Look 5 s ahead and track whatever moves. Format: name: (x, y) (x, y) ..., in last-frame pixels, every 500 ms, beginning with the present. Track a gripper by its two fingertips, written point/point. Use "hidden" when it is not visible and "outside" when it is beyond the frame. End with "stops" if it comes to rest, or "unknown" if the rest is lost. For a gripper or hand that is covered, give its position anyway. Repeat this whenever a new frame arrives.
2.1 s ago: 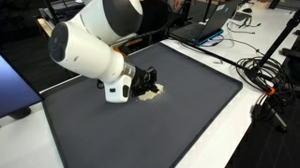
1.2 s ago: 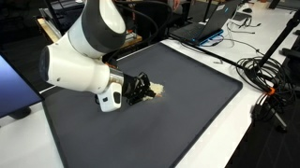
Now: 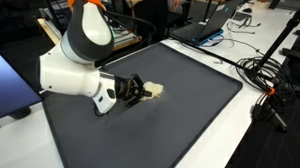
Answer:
wooden stick with orange tip: (154, 95) (151, 94) (149, 91) (148, 88) (149, 83) (153, 76) (156, 68) (151, 67) (148, 66) (150, 67) (151, 73)
gripper: (146, 95)/(147, 93) (142, 95)/(143, 92) (141, 92)/(141, 89) (139, 89)/(140, 86) (139, 83)/(140, 81) (147, 72)/(148, 69) (152, 61)/(153, 59) (146, 59)/(147, 57) (146, 59)/(147, 57) (149, 60)/(150, 58) (150, 67)/(151, 66)

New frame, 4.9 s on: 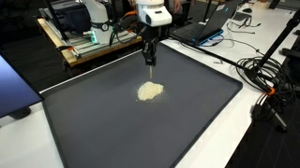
wooden stick with orange tip: (151, 71) (152, 78) (152, 81) (151, 82) (151, 82) (150, 82) (148, 83) (148, 81) (151, 76) (156, 71) (161, 67)
gripper: (150, 65)/(151, 64) (151, 73)/(152, 72) (151, 78)/(152, 77) (152, 78)/(152, 77) (151, 78)/(152, 77) (150, 79)/(151, 77) (147, 80)/(148, 78) (148, 76)/(149, 75) (149, 69)/(151, 68) (156, 65)/(157, 64) (164, 59)/(165, 59)

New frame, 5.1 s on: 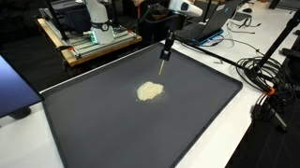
wooden stick with orange tip: (162, 66) (165, 67) (168, 68) (169, 71) (172, 73) (170, 75) (166, 75) (160, 79) (154, 84) (149, 90) (145, 96)
gripper: (165, 59)/(165, 58) (169, 59)/(169, 59) (173, 61)/(173, 61) (174, 65)/(174, 65) (177, 67)/(177, 67) (175, 68)/(175, 68) (170, 69)/(170, 68) (161, 73)/(163, 71) (150, 80)/(152, 78) (143, 90)/(145, 87) (138, 97)/(139, 94)

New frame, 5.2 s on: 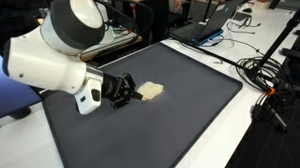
wooden stick with orange tip: (143, 98) (141, 96) (138, 93) (139, 86) (138, 81) (138, 79) (139, 77) (142, 74) (144, 72) (146, 71) (149, 69)
gripper: (136, 98)/(138, 95) (131, 97)/(132, 94) (129, 94)/(129, 91) (129, 87)/(129, 85) (130, 80)/(130, 78) (129, 76)/(129, 74) (132, 74)/(133, 72) (139, 70)/(140, 69) (142, 66)/(143, 64) (142, 65)/(143, 64) (149, 62)/(150, 60)

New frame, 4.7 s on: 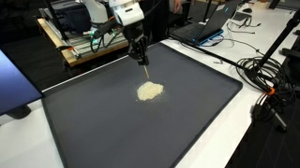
wooden stick with orange tip: (146, 71) (151, 67) (149, 61) (150, 69) (150, 76) (147, 82) (146, 85) (146, 88) stops
gripper: (143, 65)/(144, 63) (150, 61)/(151, 59) (149, 55)/(150, 53) (150, 62)/(151, 61) (149, 71)/(151, 69) (146, 77)/(147, 75) (145, 80)/(147, 78) (146, 82)/(148, 81) stops

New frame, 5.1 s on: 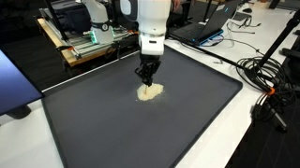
wooden stick with orange tip: (146, 89) (143, 89) (142, 82) (150, 71) (157, 66) (164, 65) (171, 64) (171, 64) (169, 62) (170, 67) (171, 74)
gripper: (146, 84)/(148, 83) (142, 84)/(144, 82) (142, 75)/(144, 74) (149, 61)/(151, 60) (164, 54)/(165, 54) (172, 57)/(172, 57) (177, 57)/(177, 57) (178, 58)/(178, 58) (175, 56)/(175, 56) (176, 57)/(175, 58) (177, 68)/(176, 68)

